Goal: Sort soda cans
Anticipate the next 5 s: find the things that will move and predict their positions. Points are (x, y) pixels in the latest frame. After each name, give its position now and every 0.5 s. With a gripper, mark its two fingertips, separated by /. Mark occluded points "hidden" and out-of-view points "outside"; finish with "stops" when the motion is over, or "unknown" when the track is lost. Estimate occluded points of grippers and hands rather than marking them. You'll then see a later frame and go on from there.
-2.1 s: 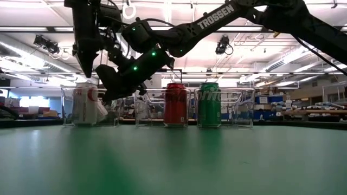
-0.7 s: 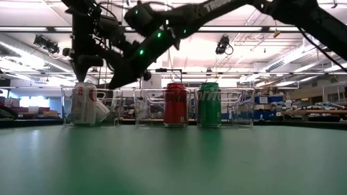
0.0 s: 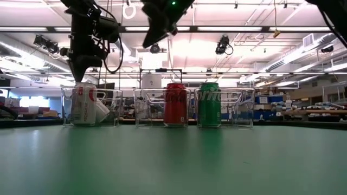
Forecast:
silver Diet Coke can: (94, 108) (96, 107) (99, 106) (102, 105) (105, 105) (106, 106) (107, 106) (107, 106) (112, 106) (118, 106) (122, 106)
silver Diet Coke can: (84, 105) (84, 105) (84, 105) (84, 105) (84, 105) (84, 105) (84, 105) (84, 105) (91, 105) (101, 105) (102, 105)
clear plastic bin: (91, 107) (91, 107) (91, 107) (91, 107) (91, 107) (91, 107) (91, 107) (91, 107) (97, 107) (105, 107) (106, 107)
robot's left gripper: (78, 83)/(78, 83) (85, 86)/(85, 86) (93, 86)/(93, 86) (100, 86)/(100, 86) (103, 86)/(103, 86) (94, 80)/(94, 80) (89, 85)/(89, 85) (116, 91)/(116, 91) (124, 101)/(124, 101) (125, 101)/(125, 101) (135, 100)/(135, 100)
robot's right gripper: (145, 47)/(145, 47) (189, 22)/(189, 22) (205, 7)/(205, 7) (205, 15)/(205, 15) (206, 16)/(206, 16) (208, 18)/(208, 18) (212, 30)/(212, 30) (213, 36)/(213, 36) stops

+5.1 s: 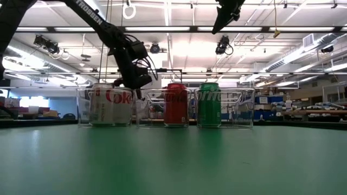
robot's left gripper: (138, 100)/(138, 100) (139, 82)/(139, 82) (131, 70)/(131, 70) (132, 38)/(132, 38) (132, 40)/(132, 40) (120, 36)/(120, 36) (97, 35)/(97, 35) (91, 35)/(91, 35) (95, 37)/(95, 37) (98, 55)/(98, 55) (97, 63)/(97, 63)
robot's right gripper: (213, 33)/(213, 33) (213, 34)/(213, 34) (229, 50)/(229, 50) (237, 55)/(237, 55) (247, 56)/(247, 56) (264, 61)/(264, 61) (267, 57)/(267, 57) (264, 61)/(264, 61) (264, 62)/(264, 62) (262, 72)/(262, 72) (262, 72)/(262, 72)

